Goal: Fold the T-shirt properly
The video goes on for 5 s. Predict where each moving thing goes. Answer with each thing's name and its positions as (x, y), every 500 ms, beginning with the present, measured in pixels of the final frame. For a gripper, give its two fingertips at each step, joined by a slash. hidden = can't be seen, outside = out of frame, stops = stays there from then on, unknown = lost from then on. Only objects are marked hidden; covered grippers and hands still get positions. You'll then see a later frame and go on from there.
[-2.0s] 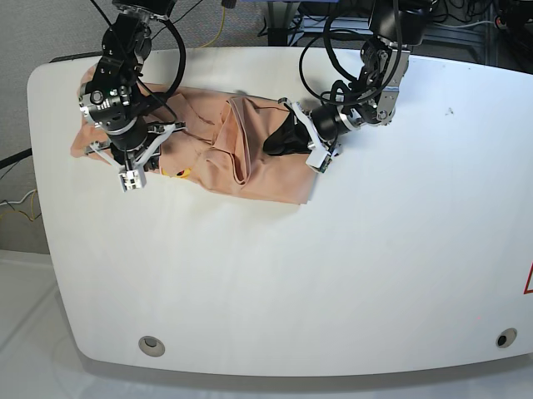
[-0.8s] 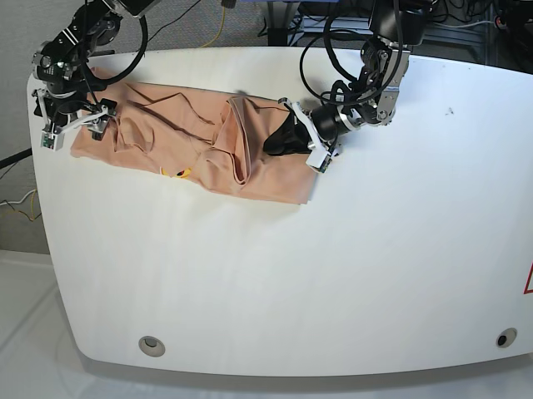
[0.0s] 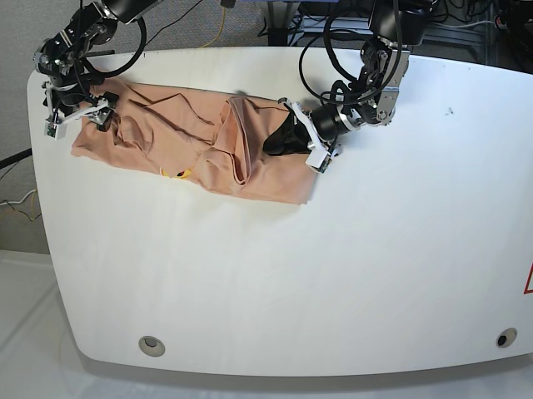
peach T-shirt: (200, 141) (201, 142) (204, 142) (207, 143) (208, 141) (212, 145) (223, 147) (235, 149) (247, 152) (259, 154) (266, 155)
robot's right gripper: (107, 126)/(80, 115) (115, 130)/(89, 119) (125, 133)/(98, 124) (127, 133)/(124, 132) (126, 132)/(122, 131) (131, 147)/(127, 147) (161, 156)/(157, 156) (183, 166)/(179, 167) (220, 170)/(216, 171) (257, 168)/(253, 170) (281, 171)/(277, 173)

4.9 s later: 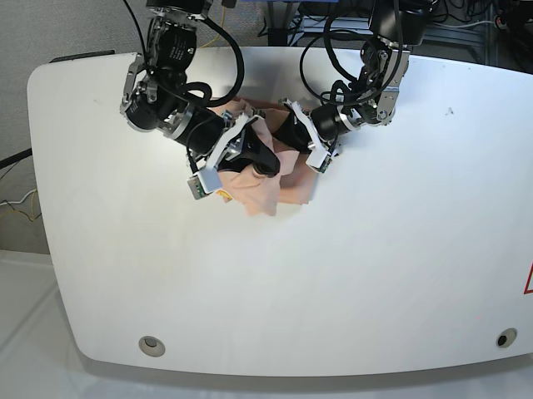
peach T-shirt: (265, 155) (271, 155) (283, 162) (290, 166) stops
robot's left gripper: (276, 150)/(275, 150) (278, 150)/(277, 150) (304, 167)/(291, 159) (304, 170)/(286, 159) (303, 169)/(284, 158) (304, 174)/(285, 162) (310, 190)/(290, 178) (355, 194)/(333, 185) (385, 204)/(362, 196) (358, 204)/(335, 192) (300, 197)/(277, 181)
robot's right gripper: (275, 170)/(271, 172) (292, 168)/(288, 170) (298, 168)/(283, 176) (304, 163)/(278, 177) (304, 164)/(277, 178) (304, 164)/(278, 178) (305, 165)/(279, 179) (305, 169)/(278, 183) (304, 172)/(277, 186) (300, 174)/(273, 186) (267, 176)/(266, 177)

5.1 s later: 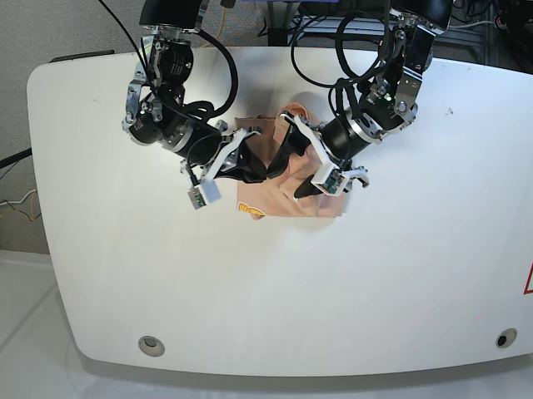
robot's left gripper: (297, 194)/(273, 177) (268, 165)/(265, 162) (262, 151)/(261, 150) (271, 146)/(270, 145) (305, 155)/(304, 154) (325, 158)/(324, 158) (353, 171)/(352, 170) (356, 171)/(355, 171) (319, 164)/(318, 164) (307, 167)/(306, 167) (294, 160)/(293, 160)
robot's right gripper: (263, 177)/(262, 177) (212, 182)/(211, 182) (208, 181)/(207, 182) (209, 181)/(208, 181) (209, 181)/(208, 181) (210, 181)/(209, 182) (210, 181)/(209, 182) (212, 181)/(211, 181) (220, 180)/(219, 180) (250, 202)/(249, 202) (272, 211)/(271, 212)

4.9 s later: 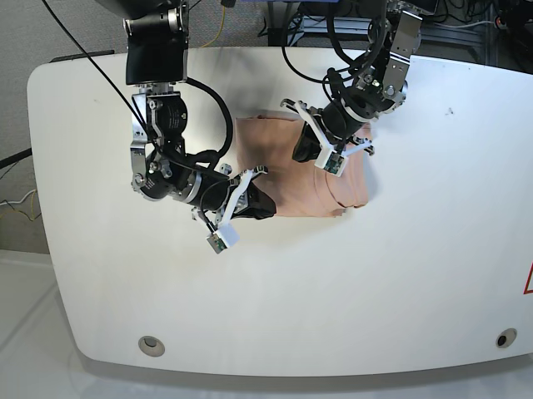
peach T-shirt: (301, 166) (302, 170) (304, 173) (302, 176) (288, 178) (280, 177) (281, 174) stops
robot's left gripper: (298, 160)/(297, 160) (288, 160)/(287, 160) (297, 160)/(296, 160) (306, 167)/(306, 167) (331, 180)/(330, 180) (334, 189)/(333, 188) (340, 188)/(339, 187) (348, 193)/(348, 193) (358, 207)/(357, 207) (397, 216)/(396, 216) (433, 166)/(432, 165)
robot's right gripper: (269, 212)/(268, 213) (283, 210)/(282, 210) (272, 193)/(272, 193) (257, 183)/(257, 183) (230, 172)/(229, 172) (240, 157)/(239, 157) (244, 150)/(243, 149) (248, 148)/(247, 148) (228, 163)/(227, 163) (179, 177)/(178, 177) (126, 129)/(125, 129)

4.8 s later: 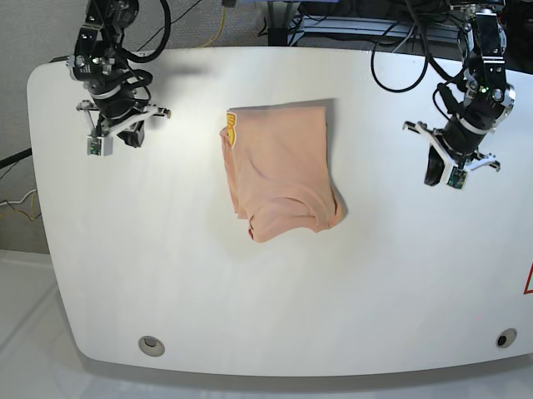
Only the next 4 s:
robot's left gripper: (424, 187)/(423, 187) (463, 136)/(462, 136) (474, 84)/(474, 83) (458, 40)/(457, 39) (416, 14)/(415, 13) (394, 7)/(394, 7) (376, 3)/(375, 3) (361, 13)/(360, 13) (359, 12)/(358, 12)
robot's right gripper: (142, 147)/(141, 147) (108, 103)/(107, 102) (73, 61)/(72, 61) (85, 12)/(84, 12) outside outside outside outside outside

